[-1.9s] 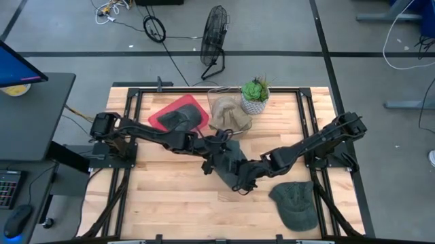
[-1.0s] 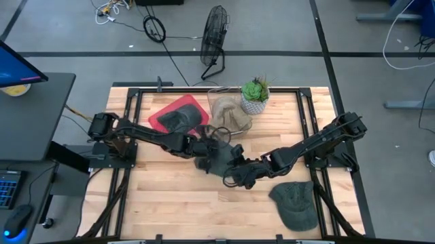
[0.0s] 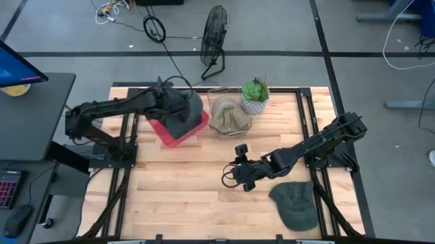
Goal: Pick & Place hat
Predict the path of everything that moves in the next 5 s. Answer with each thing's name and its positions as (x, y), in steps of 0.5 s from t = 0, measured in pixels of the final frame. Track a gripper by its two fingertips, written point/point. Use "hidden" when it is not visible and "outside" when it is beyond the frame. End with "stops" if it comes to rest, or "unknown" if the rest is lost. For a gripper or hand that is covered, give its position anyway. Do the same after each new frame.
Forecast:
dark green cap: (295, 205) (295, 205) (295, 205) (295, 205) (295, 205) (295, 205) (289, 202) (275, 196) (245, 179) (236, 175) (230, 174)
robot's left gripper: (172, 106)/(173, 107) (169, 120)/(169, 120) (170, 120)/(173, 123) (169, 111)/(174, 115) (181, 107)/(186, 112) (187, 104)/(191, 110) (199, 125)/(200, 132) (208, 144)/(208, 151) (221, 161)/(220, 168) (229, 163)/(228, 170) (229, 159)/(229, 166)
robot's right gripper: (231, 170)/(230, 163) (234, 169)/(233, 163) (236, 170)/(235, 164) (253, 175)/(252, 169) (276, 201)/(279, 190) (285, 210)/(290, 200) (284, 206)/(285, 201) (272, 206)/(272, 206) (254, 190)/(254, 190) (244, 183)/(244, 183) (240, 184)/(240, 184)

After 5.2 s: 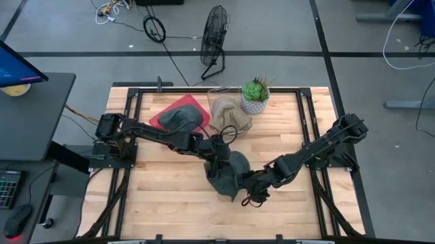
dark green cap: (228, 174) (211, 160) (195, 146) (181, 132) (177, 120) (178, 122) stops
robot's left gripper: (228, 157)/(228, 163) (225, 161)/(225, 161) (208, 145)/(208, 145) (174, 119)/(174, 119) (175, 109)/(175, 109) (176, 112)/(176, 112) (181, 114)/(181, 117) (177, 111)/(179, 117) (181, 128)/(183, 132) (178, 127)/(178, 127) (181, 121)/(181, 121)
robot's right gripper: (238, 183)/(238, 183) (237, 181)/(234, 178) (242, 187)/(238, 180) (240, 187)/(236, 179) (237, 181)/(233, 174) (234, 174)/(230, 167) (233, 173)/(230, 166) (233, 173)/(230, 165) (232, 173)/(231, 165) (232, 174)/(231, 165) (238, 168)/(237, 162)

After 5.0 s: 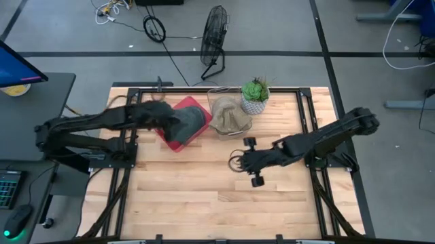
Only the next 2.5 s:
robot's left gripper: (181, 121)/(181, 121) (172, 128)/(172, 128) (171, 130)/(171, 130) (168, 134)/(168, 134) (170, 135)/(170, 135) (170, 136)/(170, 136)
robot's right gripper: (238, 168)/(237, 162) (248, 149)/(248, 148) (267, 135)/(267, 134) (273, 134)/(273, 134) stops

